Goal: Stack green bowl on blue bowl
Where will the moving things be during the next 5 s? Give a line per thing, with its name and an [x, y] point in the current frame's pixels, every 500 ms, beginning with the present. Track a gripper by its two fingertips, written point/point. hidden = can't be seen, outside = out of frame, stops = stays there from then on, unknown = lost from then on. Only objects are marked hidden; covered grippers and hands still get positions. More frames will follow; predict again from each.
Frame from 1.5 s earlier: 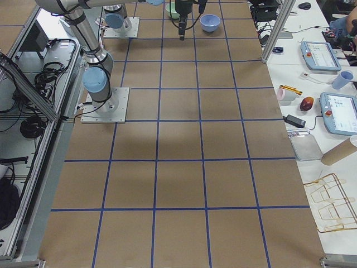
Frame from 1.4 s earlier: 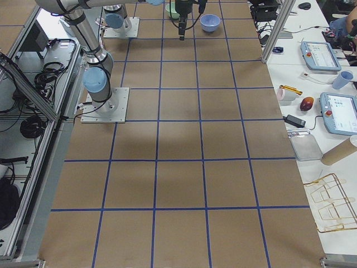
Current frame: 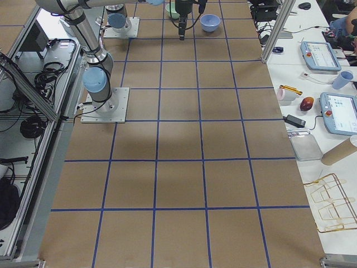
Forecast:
robot's left gripper: outside outside outside outside [176, 1]/[176, 5] [175, 3]/[174, 7] [173, 6]/[173, 10] [173, 7]/[172, 11] [173, 7]/[172, 11] [173, 8]/[172, 12] [173, 10]/[173, 12]

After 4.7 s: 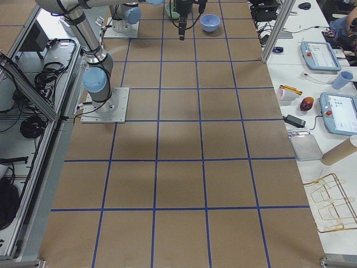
green bowl: [175, 11] [175, 11] [175, 11] [175, 10] [176, 5] [177, 1] hidden hidden hidden [215, 11] [214, 13]
robot's left gripper: [173, 9]/[173, 12] [173, 11]/[173, 12] [173, 11]/[173, 12] [173, 11]/[173, 12] [174, 10]/[174, 10] [176, 4]/[176, 5] outside outside [206, 5]/[206, 5] [210, 12]/[210, 13] [208, 14]/[208, 14]

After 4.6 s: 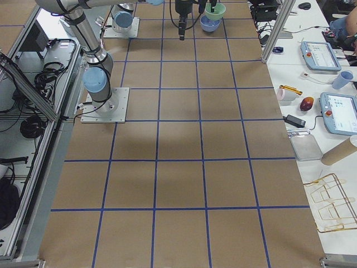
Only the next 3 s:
green bowl: [215, 11] [214, 13] [213, 15] [211, 18] stops
robot's left gripper: [210, 13]/[210, 13] [208, 14]/[208, 14] [208, 14]/[208, 14] [208, 14]/[208, 14] [207, 10]/[209, 12] [207, 5]/[210, 9] outside/[202, 5]

